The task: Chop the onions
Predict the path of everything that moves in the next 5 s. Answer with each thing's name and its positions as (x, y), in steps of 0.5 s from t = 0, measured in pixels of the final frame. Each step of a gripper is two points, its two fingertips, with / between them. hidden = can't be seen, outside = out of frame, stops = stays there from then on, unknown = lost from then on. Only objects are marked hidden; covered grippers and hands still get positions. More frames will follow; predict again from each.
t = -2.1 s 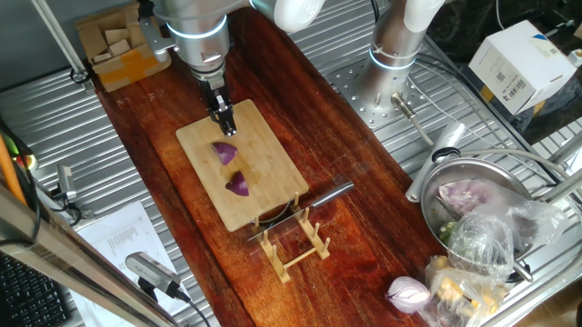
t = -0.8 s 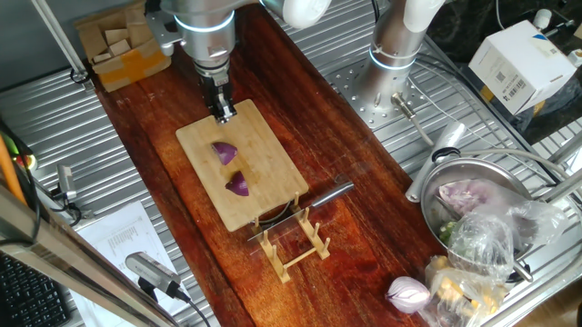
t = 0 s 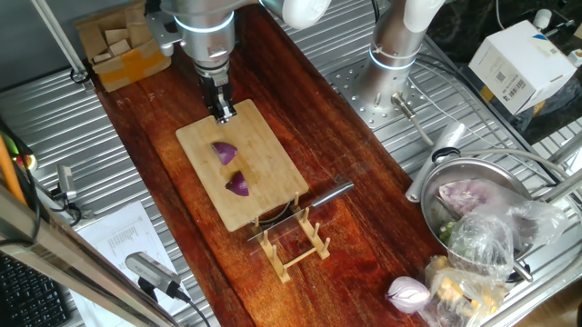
gripper: (219, 122)/(219, 122) (219, 122)/(219, 122) (219, 122)/(219, 122) (219, 122)/(219, 122) (219, 124)/(219, 124) (235, 145)/(235, 145) (238, 148)/(238, 148) (256, 174)/(256, 174) (262, 180)/(260, 177) (274, 200)/(264, 187) (285, 222)/(267, 199)

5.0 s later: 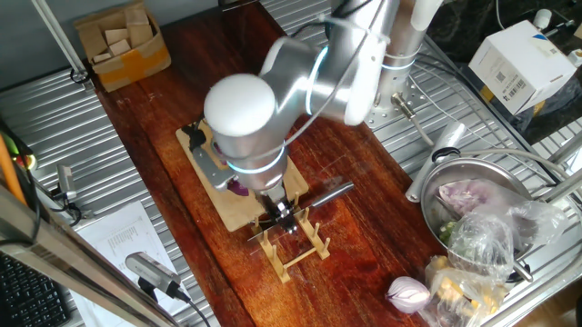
steel cleaver knife: (296, 219) (296, 219) (296, 219) (296, 219) (296, 219) (296, 219) (296, 219) (295, 218) (293, 217) (289, 216) (278, 214)
gripper: (285, 222)/(267, 199) (287, 226)/(269, 199) (294, 223)/(279, 201) (295, 224)/(282, 204) (295, 227)/(282, 208) (291, 229)/(279, 212) (292, 226)/(283, 213) (292, 226)/(284, 213) (291, 227)/(287, 221) (286, 219)/(286, 219) (280, 214)/(280, 213)

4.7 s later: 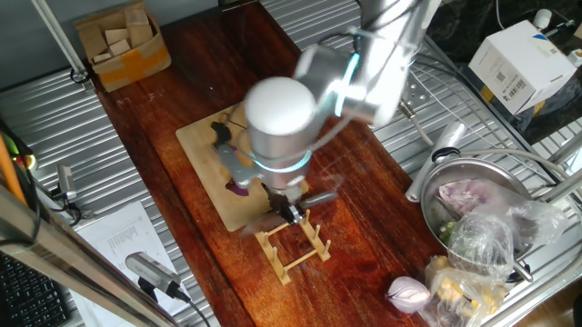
steel cleaver knife: (283, 214) (276, 214) (278, 212) (286, 209) (288, 213) (291, 214) (293, 215) (295, 216) (297, 217) (291, 218) (289, 218)
gripper: (285, 217)/(284, 216) (280, 214)/(280, 214) (282, 211)/(282, 210) (291, 206)/(290, 206) (291, 211)/(291, 210) (290, 216)/(290, 216) (295, 212)/(295, 212) (299, 211)/(299, 210) (298, 215)/(298, 215) (294, 221)/(291, 216) (296, 225)/(288, 212)

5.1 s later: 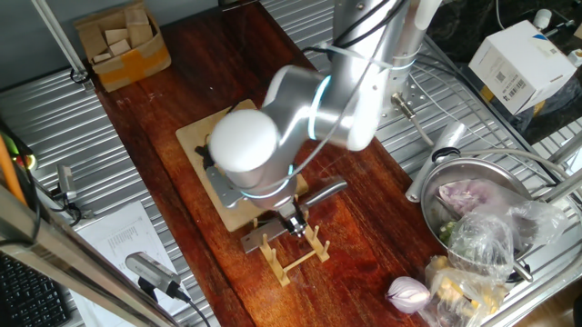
gripper: (297, 227)/(288, 213) (295, 236)/(286, 222) (287, 244)/(278, 230) (288, 238)/(279, 225) (295, 230)/(284, 214) (297, 230)/(282, 211) (297, 232)/(281, 213) (300, 228)/(284, 209) stops

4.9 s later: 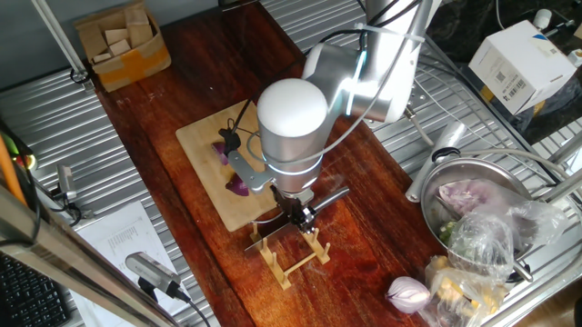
gripper: (302, 228)/(286, 209) (300, 225)/(290, 213) (299, 227)/(289, 215) (300, 230)/(290, 218) (300, 230)/(290, 218) stops

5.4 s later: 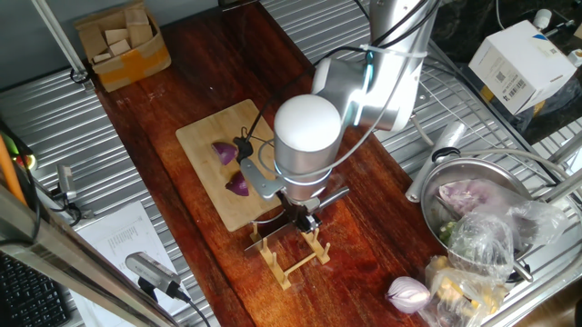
steel cleaver knife: (293, 223) (293, 223) (294, 224) (291, 220) (288, 212) (285, 205) (286, 205) (287, 200) (287, 195) (284, 186) (279, 176)
gripper: (299, 226)/(294, 220) (297, 223)/(297, 223) (297, 223)/(297, 223) (294, 215)/(294, 215) (289, 201)/(289, 200) (288, 202)/(288, 202) (291, 202)/(291, 202) (292, 191)/(292, 191) (289, 188)/(289, 188) (284, 171)/(284, 170) (281, 173)/(280, 173)

